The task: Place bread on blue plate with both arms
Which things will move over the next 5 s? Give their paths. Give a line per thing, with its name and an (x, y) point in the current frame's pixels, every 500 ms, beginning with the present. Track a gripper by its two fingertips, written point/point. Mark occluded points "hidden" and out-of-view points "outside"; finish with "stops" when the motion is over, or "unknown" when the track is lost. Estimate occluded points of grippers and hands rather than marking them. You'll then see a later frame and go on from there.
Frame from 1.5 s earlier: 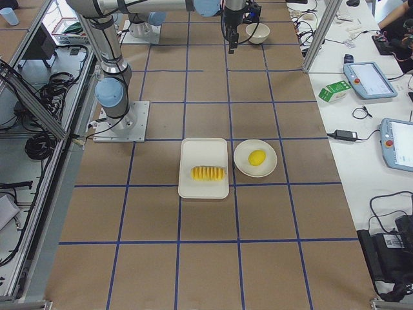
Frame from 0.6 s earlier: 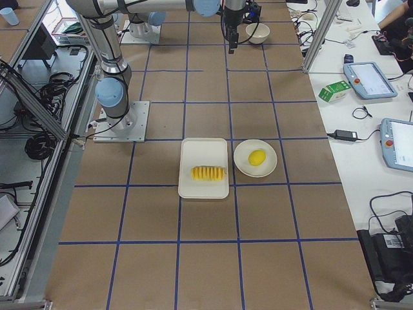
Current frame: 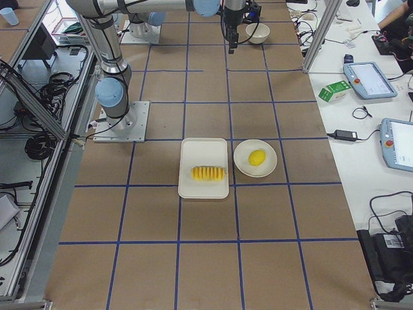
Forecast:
blue plate: hidden hidden hidden hidden hidden (234, 51) (233, 58) (231, 65) (231, 68) stops
robot's left gripper: outside outside outside outside (231, 20)/(231, 20) (231, 39)/(231, 39) (229, 49)/(229, 50) (228, 54)/(229, 54) (226, 50)/(232, 53) (231, 35)/(238, 39) (235, 8)/(239, 15)
robot's right gripper: (228, 40)/(231, 53) (228, 40)/(231, 53) (228, 40)/(231, 53) (228, 40)/(231, 53) (228, 40)/(231, 53) (228, 42)/(231, 55) (225, 62)/(228, 76) (223, 102)/(226, 117) (217, 136)/(219, 153) (214, 161)/(217, 178) (211, 166)/(214, 183)

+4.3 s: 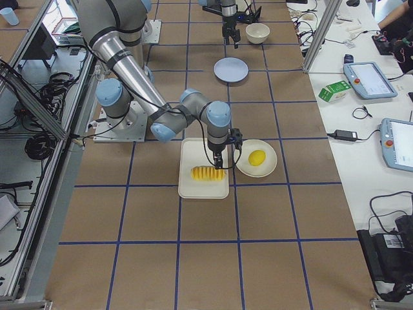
ridged yellow bread: (208, 173) (209, 172) (209, 172) (209, 171) (218, 135) (228, 97) (235, 66) (234, 69) (233, 72) stops
robot's left gripper: (228, 43)/(236, 46) (234, 19)/(239, 26) outside/(236, 0) outside outside outside stops
robot's right gripper: (215, 151)/(218, 168) (212, 166)/(215, 183) (211, 168)/(213, 182) (212, 171)/(213, 173) (228, 135)/(228, 137) (235, 88)/(236, 90) (238, 63)/(238, 64) (234, 63)/(234, 64) (234, 64)/(234, 69) (236, 57)/(237, 69) (237, 50)/(241, 62)

